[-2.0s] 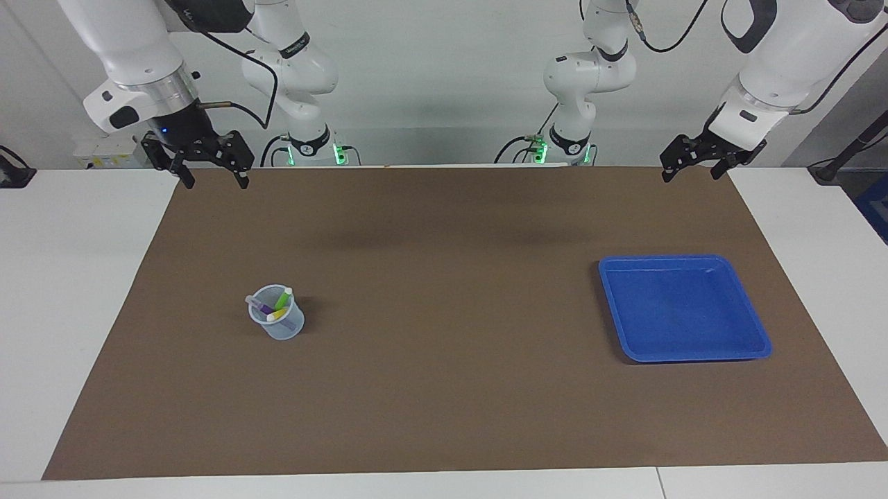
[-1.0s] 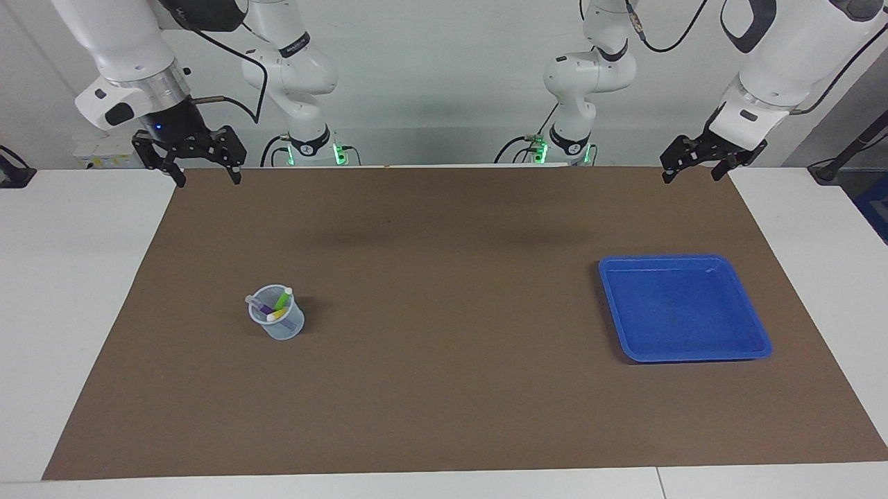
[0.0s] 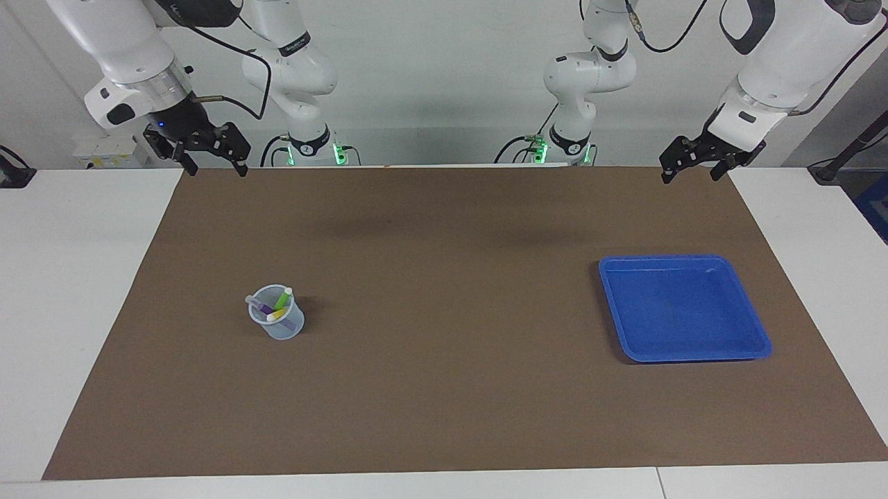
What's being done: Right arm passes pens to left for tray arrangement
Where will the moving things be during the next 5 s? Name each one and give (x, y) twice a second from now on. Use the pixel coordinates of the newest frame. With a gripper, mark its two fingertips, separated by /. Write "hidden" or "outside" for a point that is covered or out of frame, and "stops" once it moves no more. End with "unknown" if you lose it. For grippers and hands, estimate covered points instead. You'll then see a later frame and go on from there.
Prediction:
robot's left gripper: (667, 179)/(713, 176) (671, 195)/(715, 192) (669, 202)/(714, 199) (668, 214)/(711, 209) (676, 215)/(719, 210) (686, 226)/(731, 223) (689, 229)/(734, 227) (688, 229)/(733, 227) (688, 224)/(732, 220) (678, 216)/(717, 207) (669, 210)/(702, 199)
robot's right gripper: (197, 172)/(244, 173) (212, 188)/(261, 189) (198, 219)/(248, 216) (204, 244)/(251, 241) (205, 276)/(248, 269) (218, 294)/(256, 287) (230, 307)/(257, 300) (237, 307)/(261, 301) (237, 307)/(258, 300) (238, 304)/(257, 298) (244, 304)/(260, 299)

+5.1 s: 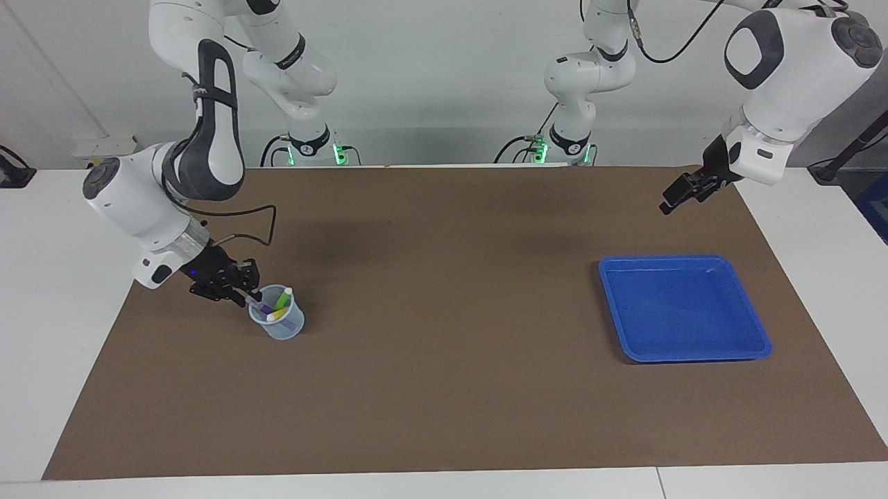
purple pen: (269, 312) (268, 315) (267, 316) (268, 297) (309, 271) (390, 251) (451, 237) (494, 221) (515, 217) stops
robot's left gripper: (666, 210)/(698, 199) (650, 209)/(673, 191) (648, 208)/(669, 189) (646, 207)/(666, 188) (626, 203)/(633, 176) (607, 203)/(604, 170) (585, 229)/(575, 196) (558, 236)/(546, 204) (536, 237)/(530, 208) (543, 233)/(541, 208) (531, 234)/(531, 212)
robot's right gripper: (245, 304)/(261, 299) (250, 304)/(257, 301) (248, 304)/(255, 302) (246, 281)/(254, 278) (285, 249)/(293, 247) (377, 228)/(384, 229) (439, 213)/(446, 212) (479, 194)/(486, 193) (502, 197)/(509, 197) stops

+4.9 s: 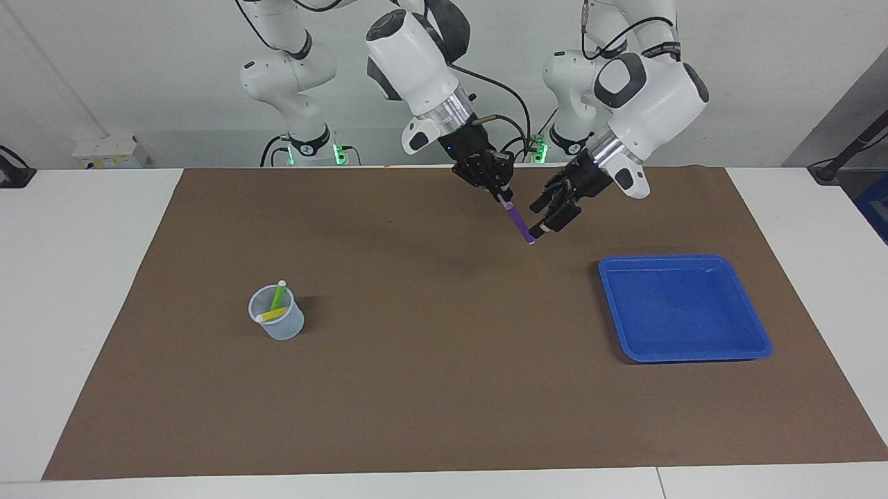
purple pen: (518, 220) (518, 220) (518, 220) (518, 220) (518, 218) (542, 214) (582, 213) (608, 220) (610, 220) (625, 223) (644, 231)
robot's left gripper: (533, 235)/(533, 212) (523, 235)/(524, 215) (519, 234)/(519, 213) (515, 232)/(516, 215) (513, 225)/(513, 220) (533, 219)/(533, 213) (579, 223)/(577, 217) (607, 229)/(606, 224) (608, 229)/(607, 224) (622, 232)/(620, 226) (650, 242)/(645, 236)
robot's right gripper: (503, 199)/(509, 199) (503, 199)/(510, 199) (503, 199)/(509, 199) (503, 200)/(509, 199) (504, 197)/(511, 196) (490, 199)/(514, 198) (452, 211)/(489, 211) (337, 250)/(381, 247) (277, 275)/(320, 263) (271, 279)/(306, 265) (273, 281)/(298, 270)

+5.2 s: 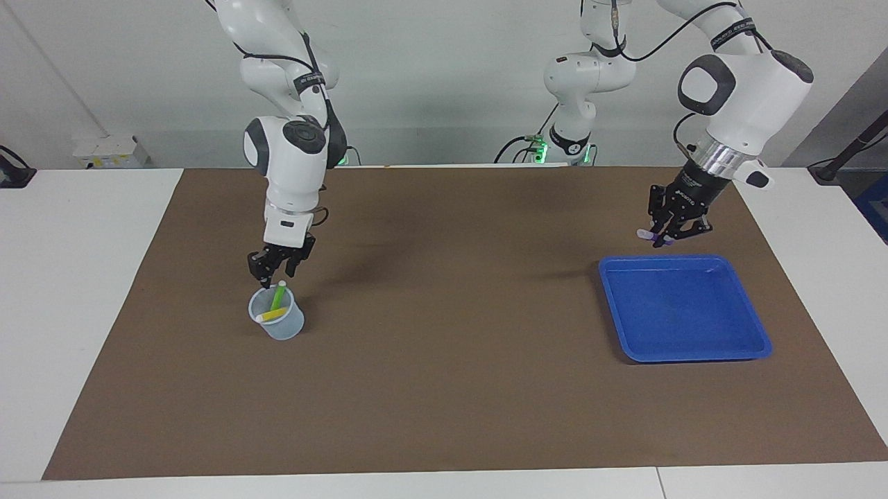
purple pen: (655, 237) (669, 264) (676, 276) (668, 288) (655, 293) (644, 298) stops
green pen: (276, 305) (276, 305) (276, 305) (276, 305) (275, 306) (275, 306) (269, 306) (260, 294) (282, 275) (326, 257) (362, 251)
robot's left gripper: (657, 246)/(651, 240) (667, 274)/(658, 270) (685, 281)/(677, 279) (661, 288)/(654, 287) (653, 297)/(646, 296) (648, 297)/(637, 296) (665, 296)/(630, 292) (688, 294)/(646, 283) (684, 288)/(651, 261) (669, 289)/(663, 258) (687, 283)/(701, 260)
robot's right gripper: (266, 286)/(289, 276) (262, 289)/(281, 279) (266, 290)/(283, 281) (269, 292)/(285, 284) (272, 291)/(283, 286) (274, 291)/(281, 287) (269, 292)/(275, 288) (253, 277)/(262, 273) (255, 253)/(265, 250) (307, 236)/(317, 233) (344, 226)/(353, 223)

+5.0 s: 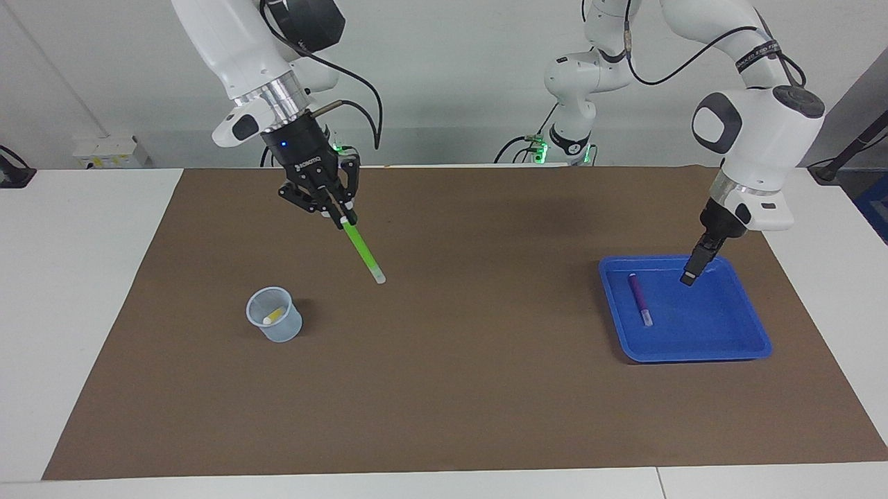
green pen: (364, 251) (413, 239) (470, 239) (509, 237) (532, 229) (542, 222) (542, 222) (545, 219) (555, 218) (581, 220) (619, 231)
robot's left gripper: (687, 282)/(702, 260) (692, 239)/(711, 220) (671, 237)/(690, 223) (625, 232)/(628, 212) (594, 228)/(581, 202) (555, 237)/(541, 213) (554, 236)/(544, 217) (545, 227)/(543, 222) (554, 224)/(553, 219) (581, 227)/(583, 224) (626, 237)/(630, 236)
robot's right gripper: (345, 226)/(355, 223) (392, 214)/(401, 211) (448, 218)/(455, 215) (492, 217)/(499, 213) (512, 210)/(519, 207) (523, 203)/(530, 199) (524, 202)/(531, 199) (522, 205)/(529, 201) (524, 202)/(536, 196) (493, 213)/(529, 198) (395, 261)/(435, 252)

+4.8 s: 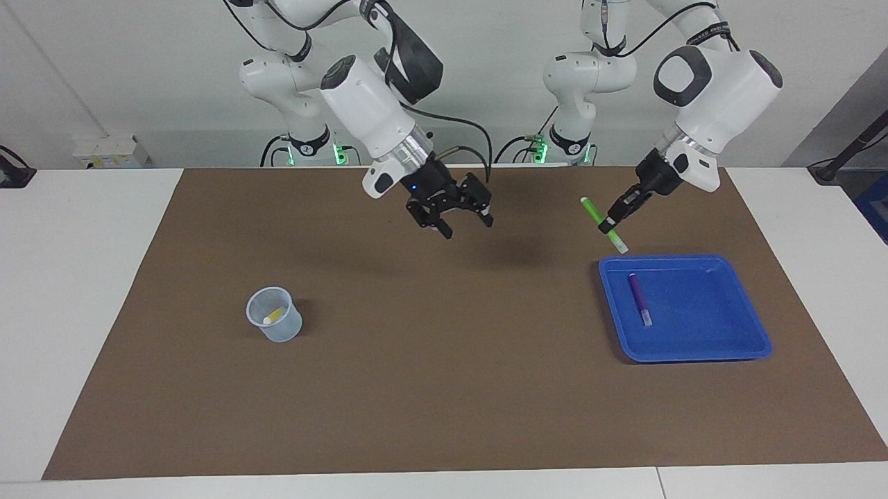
green pen: (604, 225) (638, 239) (678, 262) (693, 289) (674, 306) stops
yellow pen: (275, 316) (275, 316) (275, 316) (275, 316) (275, 316) (275, 316) (275, 316) (275, 317) (275, 318) (279, 311) (292, 287)
robot's left gripper: (605, 231)/(608, 229) (641, 245)/(645, 245) (678, 264)/(685, 264) (696, 295)/(703, 295) (664, 311)/(671, 310) (678, 314)/(685, 314) (670, 314)/(691, 313) (670, 313)/(705, 311) (678, 315)/(714, 312) (693, 317)/(730, 313) (701, 318)/(738, 314)
robot's right gripper: (449, 238)/(487, 227) (321, 286)/(362, 277) (264, 305)/(301, 296) (248, 321)/(280, 312) (252, 324)/(279, 317) (256, 325)/(278, 318) (258, 326)/(276, 321) (261, 326)/(277, 321) (266, 325)/(274, 323) (263, 316)/(272, 314) (261, 288)/(272, 286)

